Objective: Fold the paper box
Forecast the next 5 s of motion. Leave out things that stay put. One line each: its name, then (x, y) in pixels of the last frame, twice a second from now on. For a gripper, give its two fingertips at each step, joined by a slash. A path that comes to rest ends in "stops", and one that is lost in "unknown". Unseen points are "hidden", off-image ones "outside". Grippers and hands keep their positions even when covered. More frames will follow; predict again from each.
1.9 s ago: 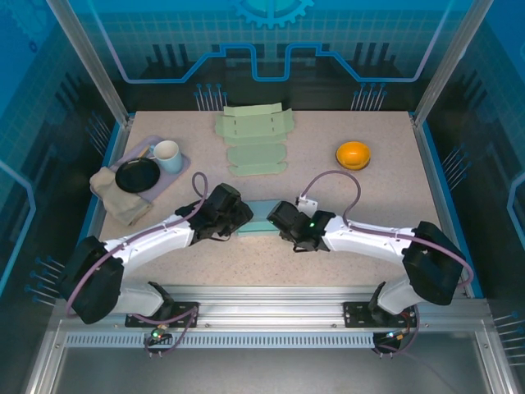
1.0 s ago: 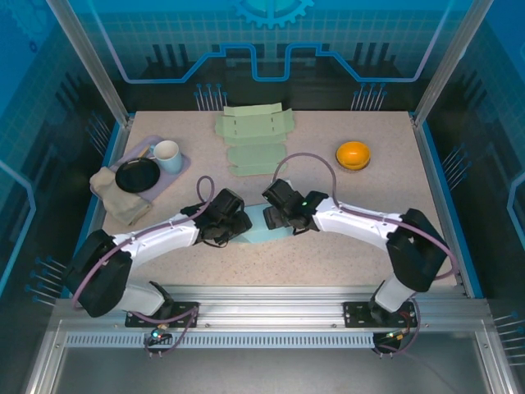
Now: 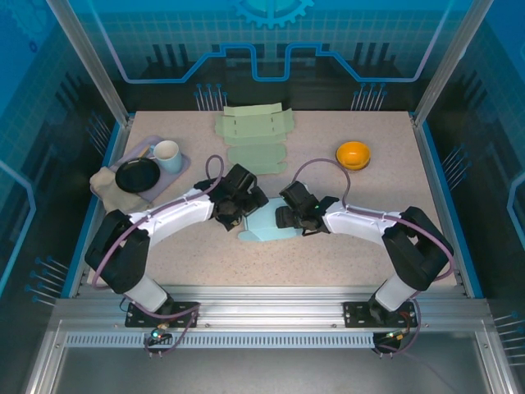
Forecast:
light blue paper box: (271, 219) (271, 220) (271, 221) (277, 215) (283, 211) (281, 216) (278, 221) stops
robot's left gripper: (237, 220)/(261, 204) (240, 232)/(262, 213) (244, 237)/(265, 218) (252, 226)/(275, 211) (251, 208)/(277, 202) (251, 202)/(276, 190) (248, 224)/(272, 207) (248, 236)/(272, 219) (250, 238)/(273, 221) (253, 239)/(277, 222) (256, 236)/(278, 220)
robot's right gripper: (283, 217)/(303, 215) (282, 218)/(302, 216) (282, 219)/(302, 217) (286, 220)/(306, 217) (299, 203)/(317, 203) (295, 212)/(304, 213) (294, 216)/(304, 218) stops

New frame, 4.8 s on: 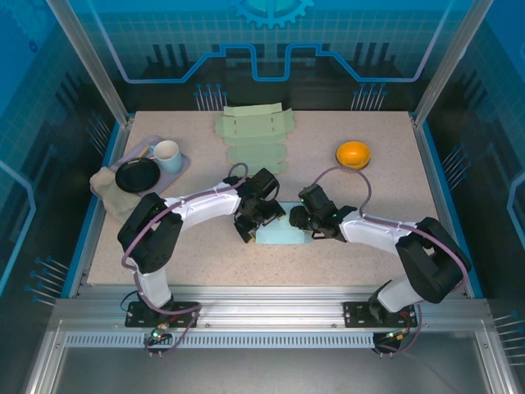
light blue paper box: (281, 222) (281, 222) (282, 222) (282, 221) (281, 221) (281, 221) (281, 221) (279, 219) (275, 213) stops
robot's right gripper: (295, 216)/(305, 218) (295, 216)/(306, 218) (299, 220)/(310, 221) (300, 230)/(311, 231) (296, 233)/(306, 234) (298, 233)/(306, 233) (298, 232)/(306, 231) (297, 229)/(305, 227) (293, 216)/(302, 214) (299, 216)/(304, 216) (295, 215)/(298, 216)

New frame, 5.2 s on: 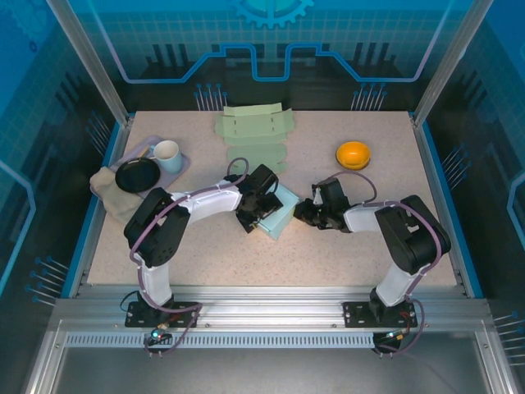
robot's left gripper: (256, 227)/(276, 212) (254, 229)/(279, 218) (244, 190)/(267, 185) (259, 197)/(278, 194) (271, 201)/(288, 199) (271, 200)/(290, 197) (259, 201)/(282, 196) (260, 226)/(282, 221) (264, 231)/(284, 223) (261, 229)/(282, 222) (253, 213)/(276, 205)
robot's right gripper: (293, 213)/(296, 215) (298, 214)/(299, 214) (303, 201)/(303, 201) (299, 206)/(299, 206) (298, 205)/(298, 205) (301, 202)/(301, 202) (313, 204)/(313, 204) (304, 241)/(304, 241) (293, 232)/(293, 232) (293, 232)/(293, 232) (304, 211)/(306, 211)

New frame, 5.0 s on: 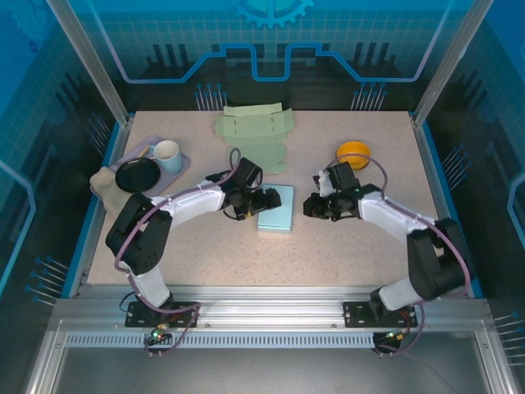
light blue paper box: (276, 209) (274, 209) (272, 210) (273, 209) (279, 204) (319, 199) (341, 197) (345, 197) stops
flat green paper box: (255, 139) (255, 139) (255, 139) (255, 139) (255, 139) (255, 139) (255, 139) (255, 139) (255, 139) (259, 139) (259, 153)
robot's left gripper: (253, 214)/(276, 206) (261, 195)/(282, 190) (266, 191)/(287, 185) (232, 212)/(253, 202) (259, 222)/(275, 213) (294, 201)/(309, 196) (320, 197)/(340, 193) (254, 163)/(278, 157) (222, 165)/(243, 160) (239, 160)/(240, 159) (238, 171)/(238, 171)
robot's right gripper: (304, 211)/(306, 211) (296, 194)/(297, 194) (298, 198)/(301, 199) (289, 186)/(301, 179) (282, 195)/(292, 188) (331, 194)/(341, 194) (357, 189)/(371, 193) (355, 173)/(372, 175) (312, 175)/(327, 172) (302, 177)/(317, 173) (304, 178)/(320, 174)

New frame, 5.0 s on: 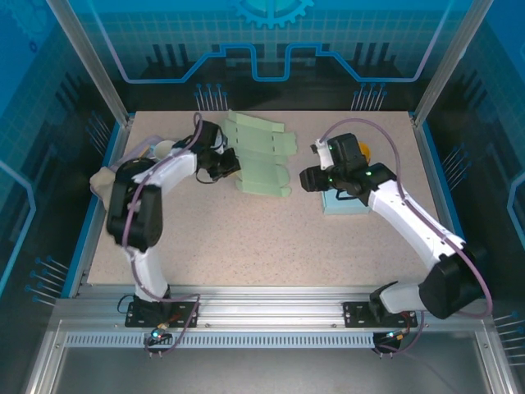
flat green paper box: (259, 153) (255, 221) (253, 223) (253, 223) (269, 190) (260, 195) (260, 195) (263, 200) (266, 205) (270, 210) (265, 208)
robot's left gripper: (238, 170)/(239, 170) (226, 242)/(234, 239) (194, 220)/(213, 209) (209, 212)/(221, 206) (235, 169)/(235, 169) (225, 171)/(225, 171) (227, 172)/(227, 172) (226, 172)/(228, 173) (221, 153)/(238, 167) (241, 162)/(254, 177) (246, 158)/(261, 173)
robot's right gripper: (304, 178)/(320, 174) (295, 202)/(310, 196) (282, 204)/(296, 196) (273, 206)/(284, 196) (276, 184)/(281, 169) (287, 165)/(289, 146) (287, 175)/(286, 162) (288, 168)/(288, 168) (287, 171)/(287, 171) (285, 174)/(285, 174) (282, 182)/(282, 182)

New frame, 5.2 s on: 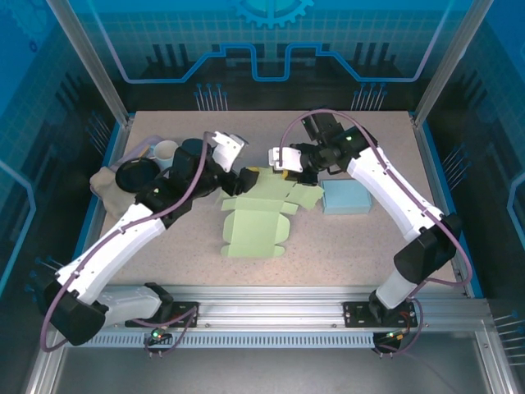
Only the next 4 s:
flat green paper box: (263, 208) (266, 208) (269, 209) (269, 209) (266, 207) (266, 206) (272, 206) (280, 207) (286, 218)
robot's left gripper: (238, 155)/(256, 169) (203, 176)/(222, 179) (235, 197)/(250, 201) (227, 191)/(248, 196) (232, 193)/(253, 195) (246, 197)/(266, 196) (239, 197)/(260, 196) (203, 198)/(224, 197) (210, 212)/(229, 212)
robot's right gripper: (284, 175)/(284, 175) (293, 174)/(293, 174) (292, 177)/(292, 177) (291, 178)/(291, 178) (290, 178)/(290, 178) (291, 174)/(291, 174) (294, 180)/(294, 180) (294, 172)/(294, 172) (287, 181)/(287, 181)

